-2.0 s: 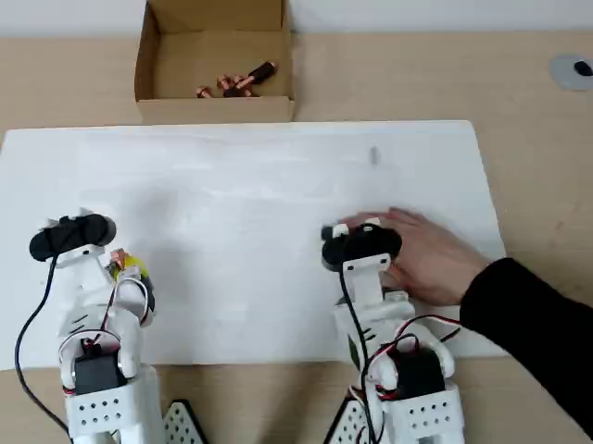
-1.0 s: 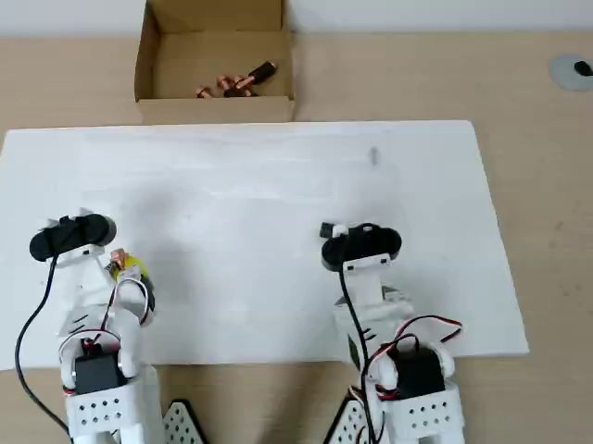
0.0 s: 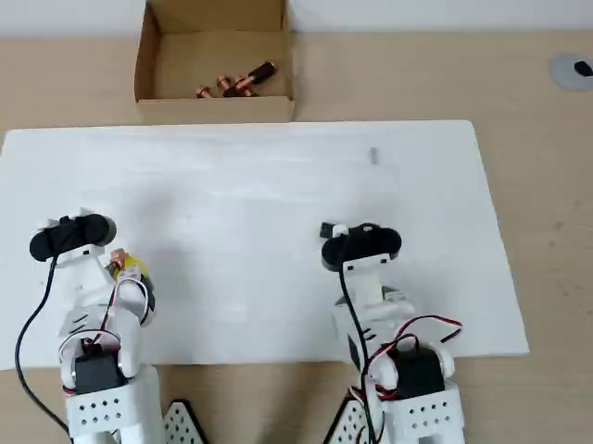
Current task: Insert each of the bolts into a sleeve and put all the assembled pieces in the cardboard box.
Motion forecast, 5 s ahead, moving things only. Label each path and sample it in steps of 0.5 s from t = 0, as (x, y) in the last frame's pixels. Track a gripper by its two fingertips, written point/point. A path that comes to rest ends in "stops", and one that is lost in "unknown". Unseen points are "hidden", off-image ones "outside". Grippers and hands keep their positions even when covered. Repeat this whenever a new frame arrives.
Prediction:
right gripper: (358, 278)/(368, 277) (358, 277)/(368, 275) (358, 260)/(369, 259) (360, 209)/(371, 208) (362, 141)/(373, 140) (345, 187)/(349, 175) (339, 229)/(340, 203) (341, 251)/(342, 215) (339, 256)/(341, 220) stops

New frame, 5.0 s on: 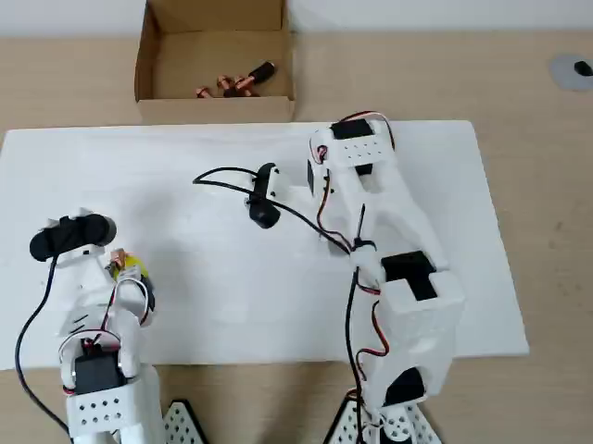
copper bolt: (120, 261) (120, 261) (120, 261) (120, 261) (120, 261) (120, 261) (120, 261) (120, 261) (120, 261) (116, 253) (86, 217)
left gripper: (113, 262)/(125, 256) (113, 262)/(125, 256) (113, 262)/(125, 256) (113, 262)/(125, 256) (113, 262)/(125, 256) (113, 262)/(125, 256) (113, 262)/(125, 256) (113, 262)/(125, 256) (113, 262)/(125, 256) (109, 254)/(122, 248) (79, 219)/(93, 211)
right gripper: (337, 253)/(339, 220) (339, 263)/(340, 235) (339, 263)/(340, 235) (339, 263)/(340, 235) (337, 263)/(339, 236) (334, 263)/(338, 240) (331, 263)/(336, 245) (332, 258)/(339, 244) (335, 251)/(344, 240) (341, 221)/(350, 212) (356, 178)/(367, 167)

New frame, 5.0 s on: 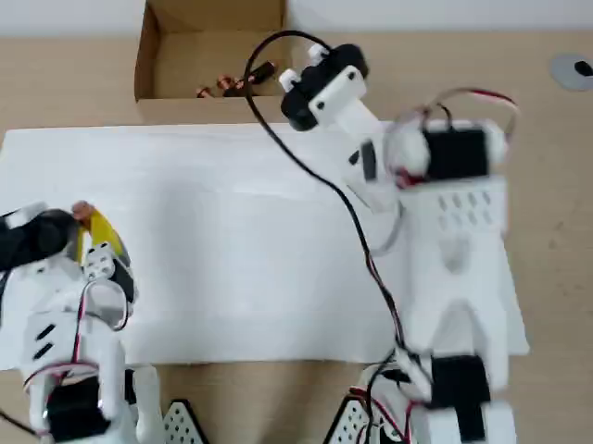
copper bolt: (86, 217) (19, 228) (48, 226) (77, 223) (107, 221) (144, 228) (181, 235) (191, 235) (195, 235) (189, 215) (192, 215)
black sleeve: hidden hidden hidden hidden (208, 266) (209, 268) (210, 271) (211, 271) (212, 272) (212, 270) (227, 246)
left gripper: (79, 219)/(93, 211) (6, 228)/(30, 216) (28, 220)/(52, 210) (51, 213)/(74, 203) (77, 208)/(100, 199) (118, 214)/(144, 211) (159, 220)/(187, 222) (171, 220)/(199, 224) (176, 219)/(204, 223) (170, 199)/(198, 202) (172, 199)/(200, 201)
right gripper: (356, 178)/(367, 167) (344, 223)/(359, 209) (290, 240)/(305, 223) (237, 258)/(251, 237) (194, 272)/(208, 249) (196, 275)/(209, 253) (198, 277)/(210, 256) (199, 278)/(211, 256) (200, 278)/(212, 256) (200, 278)/(212, 257) (213, 255)/(228, 233)

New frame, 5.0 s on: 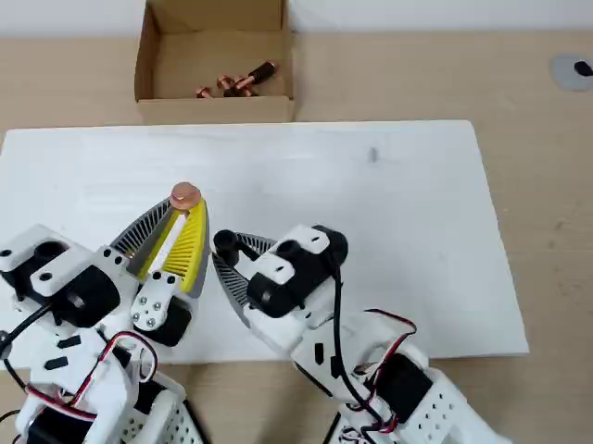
copper bolt: (192, 215) (202, 211) (212, 207) (223, 199) (237, 181) (250, 164) hidden hidden hidden hidden (257, 80)
black sleeve: (227, 246) (228, 247) (229, 247) (234, 237) (244, 209) (254, 181) hidden hidden hidden hidden hidden
left gripper: (172, 199)/(200, 201) (183, 196)/(211, 198) (194, 193)/(222, 196) (199, 202)/(226, 206) (192, 227)/(220, 234) (186, 253)/(215, 263) (146, 256)/(169, 261) (97, 253)/(112, 251) (78, 254)/(91, 250) (81, 261)/(93, 258) (84, 269)/(95, 267)
right gripper: (213, 255)/(228, 233) (216, 256)/(230, 235) (219, 257)/(232, 236) (224, 245)/(238, 226) (232, 213)/(249, 198) (240, 181)/(261, 170) (240, 138)/(258, 130) (239, 92)/(253, 87) (236, 79)/(255, 72) (242, 77)/(264, 67) (253, 68)/(274, 56)

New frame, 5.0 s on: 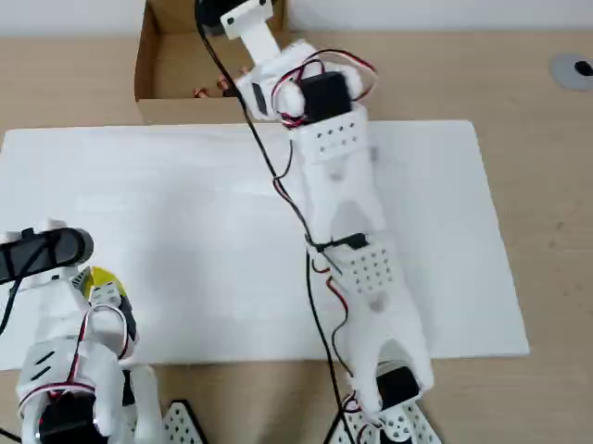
left gripper: (84, 269)/(95, 267) (85, 270)/(95, 268) (86, 271)/(95, 269) (97, 277)/(106, 274) (114, 286)/(123, 283) (128, 294)/(136, 291) stops
right gripper: (253, 68)/(274, 56) (318, 117)/(338, 111) (383, 167)/(402, 165) (403, 209)/(420, 208) (393, 245)/(407, 244) (385, 274)/(397, 273) stops

